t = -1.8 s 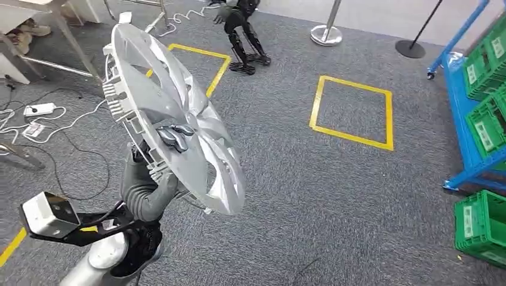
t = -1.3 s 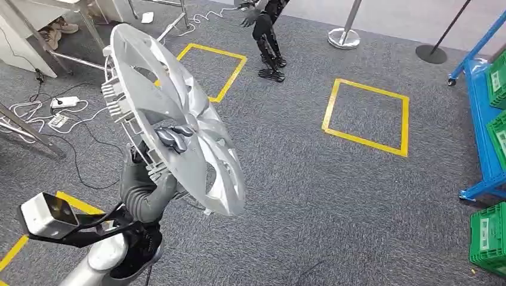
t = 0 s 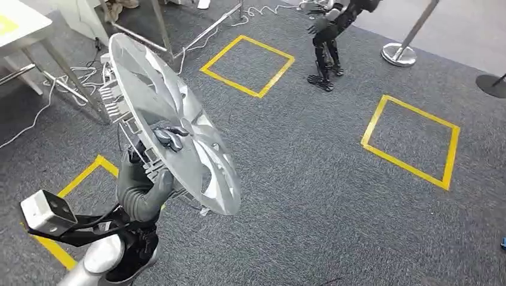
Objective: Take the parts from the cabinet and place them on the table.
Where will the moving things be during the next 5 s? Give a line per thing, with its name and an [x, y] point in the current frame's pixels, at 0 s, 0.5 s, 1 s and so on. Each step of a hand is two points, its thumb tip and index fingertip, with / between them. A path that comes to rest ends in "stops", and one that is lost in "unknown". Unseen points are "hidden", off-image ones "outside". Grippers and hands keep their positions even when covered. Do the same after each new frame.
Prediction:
silver plastic hubcap: [172, 125] [173, 122] [173, 119] stops
left robot hand: [168, 171]/[179, 148] [170, 168]/[182, 144] [172, 165]/[184, 141] [173, 163]/[185, 139] [171, 162]/[183, 139] [170, 161]/[182, 138] [171, 161]/[184, 139] [170, 161]/[183, 138] [171, 160]/[184, 137] [173, 159]/[185, 137] [175, 155]/[188, 134]

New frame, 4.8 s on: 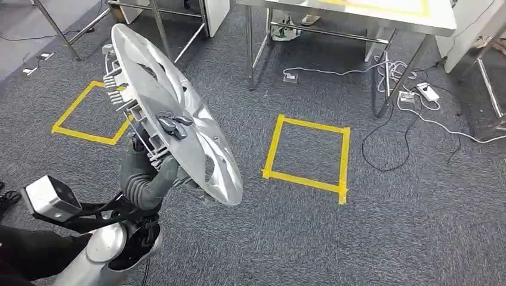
silver plastic hubcap: [174, 115] [178, 122] [179, 128] [180, 125] [181, 123] [182, 122] [189, 123] [193, 124] [193, 125] [191, 130] [191, 133]
white mirror cover: hidden hidden hidden hidden [315, 2] [326, 9] [327, 15] [320, 16] [317, 17] [313, 24] [332, 37]
left robot hand: [172, 159]/[184, 137] [181, 149]/[194, 130] [190, 143]/[198, 127] [194, 140]/[201, 123] [196, 139]/[202, 122] [199, 140]/[206, 124] [206, 143]/[213, 126] [209, 144]/[216, 127] [208, 143]/[215, 127] [207, 144]/[213, 127] [206, 146]/[212, 131]
human hand: outside outside outside outside outside outside outside outside outside [17, 248]/[18, 262] [10, 277]/[9, 285]

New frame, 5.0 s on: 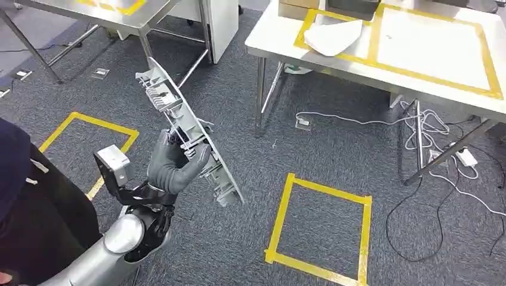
silver plastic hubcap: [191, 133] [191, 137] [189, 137] [188, 137] [186, 137] [184, 136] [182, 135] [173, 132] [156, 125] [138, 118] [140, 109]
white mirror cover: [332, 37] [330, 61] [341, 79] [352, 98] [352, 108] [335, 105] [319, 103] [306, 100] [297, 98] [288, 96] [283, 95]
left robot hand: [206, 146]/[212, 131] [206, 151]/[211, 136] [206, 151]/[212, 136] [206, 151]/[212, 135] [205, 150]/[212, 134] [203, 149]/[209, 133] [201, 148]/[206, 131] [196, 147]/[201, 129] [189, 146]/[192, 127] [181, 146]/[183, 125] [179, 138]/[183, 116]

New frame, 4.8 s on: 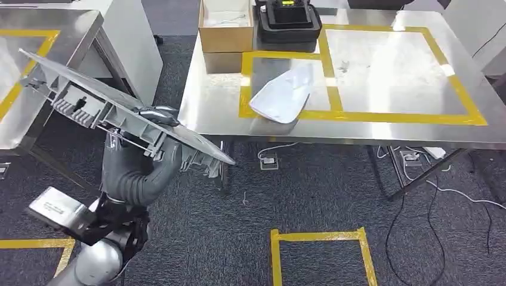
silver plastic hubcap: [127, 114] [145, 113] [148, 119] [137, 111] [128, 87] [115, 68] [119, 66] [139, 71] [156, 76] [158, 84] [160, 91]
white mirror cover: [283, 95] [283, 95] [283, 95] [290, 99] [291, 102] [289, 103] [291, 103] [292, 103] [290, 104] [273, 106] [256, 108]
left robot hand: [176, 145]/[178, 123] [186, 144]/[190, 122] [192, 150]/[195, 129] [191, 145]/[193, 124] [187, 125]/[190, 99] [181, 105]/[186, 77] [187, 101]/[194, 75] [202, 107]/[209, 81] [215, 112]/[221, 87] [214, 117]/[220, 93] [214, 122]/[220, 98]

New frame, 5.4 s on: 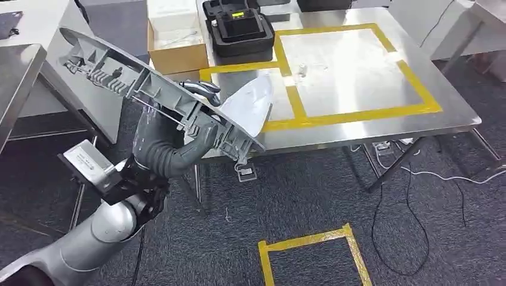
silver plastic hubcap: [162, 96] [149, 96] [135, 96] [123, 96] [120, 101] [116, 105] [123, 99] [137, 87] [151, 75] [155, 68] [155, 63]
white mirror cover: [243, 109] [235, 115] [228, 121] [220, 131] [208, 157] [197, 182] [193, 192] [195, 191] [197, 191] [195, 188] [192, 186]
left robot hand: [213, 126]/[219, 103] [206, 125]/[211, 101] [199, 124]/[203, 99] [193, 124]/[196, 99] [191, 128]/[194, 102] [190, 131]/[193, 106] [193, 121]/[196, 98] [199, 101]/[202, 82] [205, 81]/[208, 66] [198, 73]/[202, 57] [187, 68]/[194, 49]

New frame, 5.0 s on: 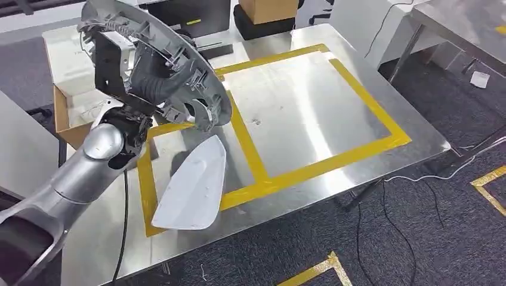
silver plastic hubcap: [155, 63] [206, 54] [180, 52] [152, 51] [158, 43] [227, 70] [218, 71] [191, 70] [184, 73] [177, 76] [170, 79]
white mirror cover: [192, 186] [209, 188] [194, 185] [202, 187] [190, 185] [202, 188] [187, 186] [198, 186] [194, 186] [191, 186] [187, 186]
left robot hand: [187, 68]/[194, 49] [235, 51]/[246, 33] [213, 46]/[220, 31] [181, 37]/[189, 25] [182, 28]/[191, 18] [237, 61]/[255, 46] [241, 70]/[253, 57] [210, 57]/[215, 41] [204, 59]/[209, 44] [198, 62]/[203, 47] [192, 64]/[197, 50]

